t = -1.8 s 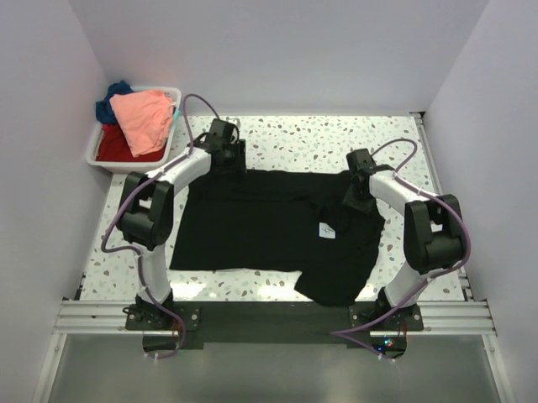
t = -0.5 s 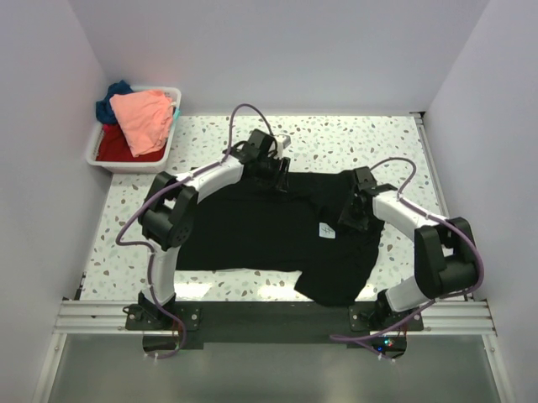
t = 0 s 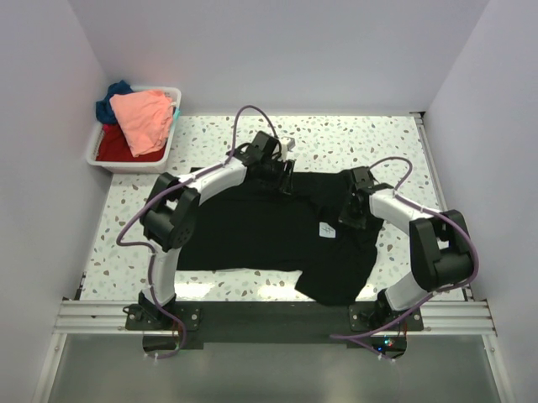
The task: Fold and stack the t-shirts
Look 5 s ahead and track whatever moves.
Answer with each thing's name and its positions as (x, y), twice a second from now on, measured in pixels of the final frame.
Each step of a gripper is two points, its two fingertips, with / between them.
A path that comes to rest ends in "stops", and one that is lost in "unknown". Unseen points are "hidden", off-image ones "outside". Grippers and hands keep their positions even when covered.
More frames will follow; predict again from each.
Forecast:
robot's left gripper: (279, 189)/(292, 192) (281, 191)/(294, 195) (290, 198)/(303, 204) (303, 212)/(315, 220) (303, 203)/(315, 211) (313, 209)/(324, 217) (321, 211)/(331, 218) (324, 212)/(327, 215) (323, 212)/(323, 212) (317, 211)/(317, 211) (313, 222)/(313, 222)
robot's right gripper: (344, 227)/(344, 227) (348, 220)/(348, 220) (359, 216)/(359, 216) (360, 198)/(360, 198) (354, 188)/(354, 188) (352, 182)/(352, 182) (351, 182)/(351, 182) (351, 183)/(351, 183) (352, 184)/(352, 184) (363, 214)/(363, 214) (362, 226)/(362, 226)

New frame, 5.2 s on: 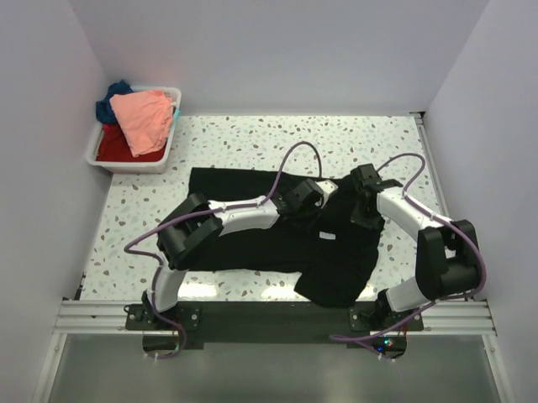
black t-shirt: (284, 227) (284, 227) (284, 227) (285, 226) (286, 217) (288, 198) (287, 192) stops
robot's left gripper: (309, 222)/(312, 225) (286, 192)/(302, 200) (247, 173)/(263, 174) (230, 183)/(244, 183) (220, 177)/(234, 175) (221, 160)/(235, 157) (217, 155)/(234, 152) (199, 152)/(221, 146) (188, 206)/(199, 201) (183, 231)/(193, 226) (185, 242)/(195, 236)
robot's right gripper: (361, 228)/(361, 228) (366, 218)/(368, 219) (350, 196)/(356, 198) (344, 190)/(351, 193) (351, 183)/(357, 187) (347, 157)/(355, 160) (346, 151)/(355, 154) (358, 139)/(371, 143) (353, 167)/(364, 170) (346, 182)/(357, 185) (341, 188)/(352, 191)

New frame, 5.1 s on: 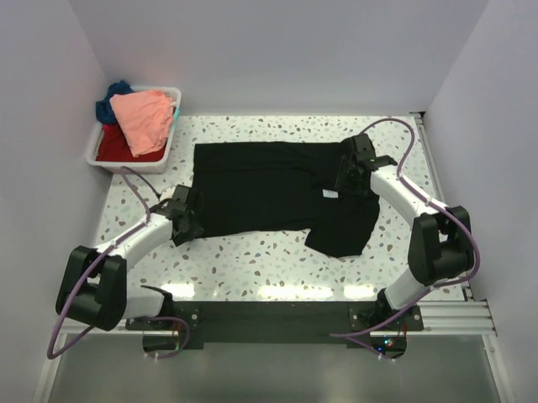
black t-shirt: (287, 191) (287, 191) (288, 189) (290, 186) (289, 184) (288, 182) stops
robot's left gripper: (185, 239)/(196, 234) (187, 234)/(191, 232) (187, 208)/(187, 208) (190, 190)/(190, 190) (192, 185)/(192, 185) (188, 180)/(188, 180) stops
robot's right gripper: (340, 188)/(351, 191) (340, 189)/(351, 192) (354, 221)/(365, 225) (356, 251)/(366, 257) (353, 248)/(357, 250) (355, 234)/(355, 234) (348, 206)/(348, 206) (329, 188)/(338, 190) (350, 195)/(358, 198) (349, 202)/(356, 205) (346, 203)/(352, 206)

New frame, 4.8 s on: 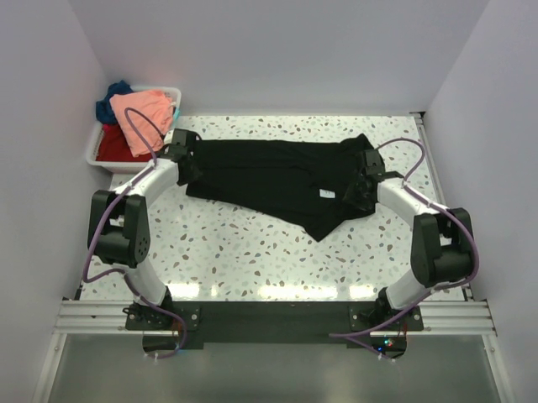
robot's left gripper: (190, 179)/(190, 179) (190, 179)/(190, 179) (190, 179)/(190, 179) (189, 179)/(189, 179) (186, 176)/(186, 176) (178, 173)/(178, 173) (172, 211)/(172, 211) (177, 212)/(177, 212) (185, 177)/(185, 177) (189, 172)/(189, 172) (181, 174)/(197, 167)
robot's right gripper: (347, 202)/(353, 205) (343, 205)/(349, 207) (342, 213)/(343, 213) (352, 210)/(352, 210) (371, 208)/(371, 208) (387, 191)/(387, 191) (387, 215)/(387, 215) (381, 225)/(381, 225) (378, 185)/(378, 185) (369, 168)/(369, 168) (366, 164)/(366, 164)

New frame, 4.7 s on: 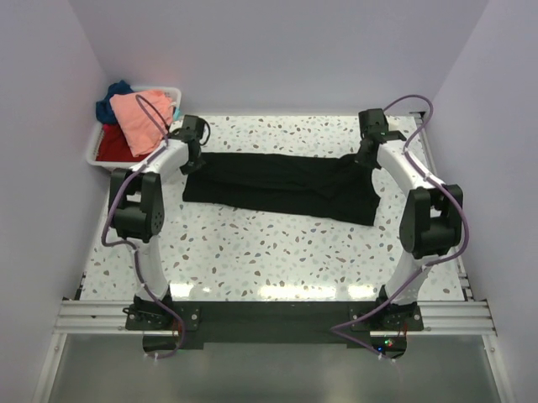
robot's left gripper: (190, 171)/(190, 171) (179, 172)/(196, 164) (182, 184)/(197, 177) (189, 195)/(198, 191) (187, 178)/(200, 171) (193, 170)/(199, 166) (196, 166)/(196, 166) (194, 161)/(194, 161) (194, 163)/(194, 163) stops
robot's right gripper: (368, 165)/(368, 165) (365, 162)/(365, 162) (360, 154)/(361, 154) (357, 145)/(359, 145) (351, 145)/(353, 146) (353, 150)/(355, 151) (359, 151)/(361, 152) (358, 158)/(364, 160) (354, 154)/(360, 156) (351, 151)/(357, 154) (351, 157)/(353, 157)

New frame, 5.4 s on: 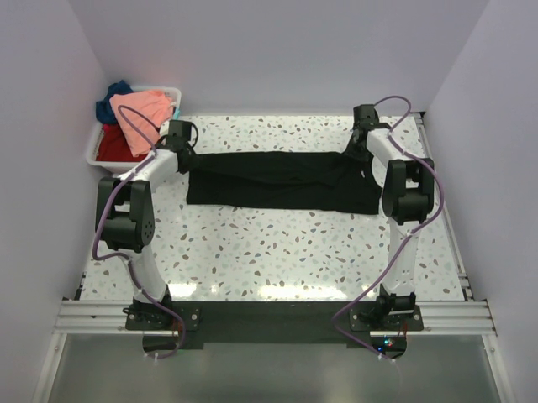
black t-shirt: (285, 181) (285, 181) (285, 181) (285, 181) (285, 181) (285, 182) (284, 185) (283, 194) (283, 190) (284, 186) (284, 185)
robot's left gripper: (193, 166)/(193, 166) (193, 168)/(193, 168) (193, 167)/(193, 167) (192, 166)/(192, 166) (192, 166)/(192, 166) (187, 180)/(187, 180) (180, 210)/(180, 210) (178, 230)/(178, 230) (181, 223)/(181, 223) (185, 198)/(185, 198) (187, 188)/(187, 188)
robot's right gripper: (350, 159)/(353, 160) (349, 160)/(353, 161) (349, 157)/(352, 158) (348, 159)/(351, 160) (351, 166)/(351, 166) (363, 167)/(363, 167) (367, 198)/(367, 198) (371, 217)/(371, 217) (375, 211)/(375, 211) (371, 190)/(371, 190) (367, 176)/(367, 176)

